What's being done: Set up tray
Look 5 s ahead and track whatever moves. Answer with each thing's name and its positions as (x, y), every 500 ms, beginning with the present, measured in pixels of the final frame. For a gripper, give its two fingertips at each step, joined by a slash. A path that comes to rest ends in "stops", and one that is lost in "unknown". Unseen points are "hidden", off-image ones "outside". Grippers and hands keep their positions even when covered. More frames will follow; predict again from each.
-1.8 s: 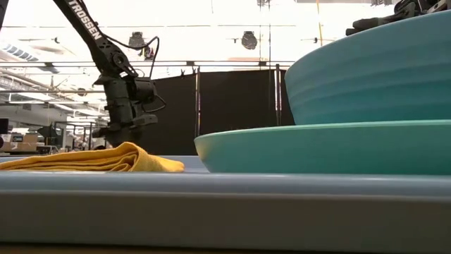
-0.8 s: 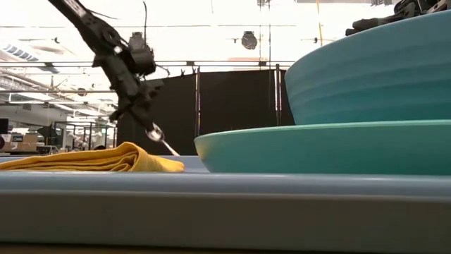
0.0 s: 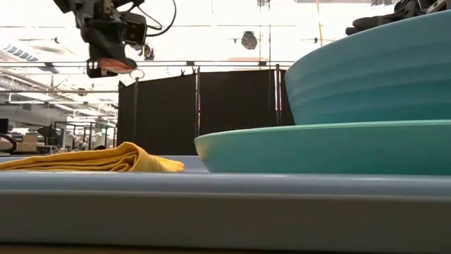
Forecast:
metal spoon with pink handle: (113, 67) (108, 94) (103, 121) (98, 140) (103, 145) (115, 145) (115, 145) (115, 146) (121, 151) (123, 157) (125, 162)
robot's left gripper: (125, 68)/(125, 68) (121, 95)/(121, 95) (137, 104)/(137, 103) (131, 118)/(131, 118) (143, 124)/(143, 124) (140, 131)/(140, 130) (137, 127)/(137, 127) (142, 128)/(142, 124) (142, 132)/(142, 126) (143, 134)/(143, 127) (133, 147)/(135, 145)

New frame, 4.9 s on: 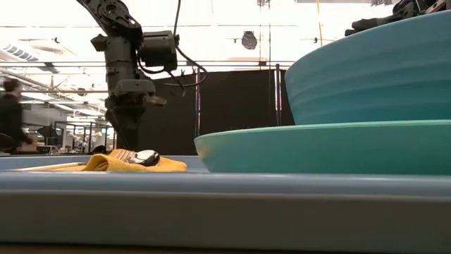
knife with yellow handle: hidden hidden hidden hidden hidden (156, 115) (158, 64) (117, 108) (108, 140) (106, 155) (113, 163)
robot's left gripper: (132, 149)/(133, 148) (118, 145)/(120, 146) (113, 152)/(116, 154) (106, 171)/(108, 172) (112, 165)/(113, 166) (137, 120)/(139, 118) (165, 69)/(171, 60) (129, 113)/(139, 101) (119, 147)/(131, 134) (114, 156)/(126, 143) (112, 172)/(128, 158)
robot's right gripper: (348, 47)/(343, 52) (347, 49)/(342, 55) (347, 49)/(342, 55) (347, 49)/(342, 55) (347, 49)/(342, 55) (347, 49)/(342, 55) (349, 40)/(343, 46) (349, 37)/(344, 43) stops

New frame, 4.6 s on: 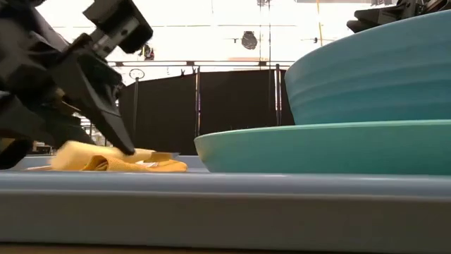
knife with yellow handle: (106, 157) (115, 164) (123, 167) (127, 166) stops
robot's left gripper: (112, 163)/(124, 151) (106, 177)/(129, 157) (151, 105)/(169, 76) (142, 3)/outside (105, 56)/(105, 50) (94, 78)/(92, 72) (94, 72)/(89, 66) (104, 71)/(101, 66) (105, 85)/(103, 81) stops
robot's right gripper: (350, 36)/(344, 42) (350, 36)/(344, 42) (350, 33)/(345, 39) (358, 25)/(351, 31) (365, 18)/(360, 24) (360, 25)/(356, 31) (365, 32)/(358, 39) (363, 41)/(356, 47) (355, 54)/(350, 59) stops

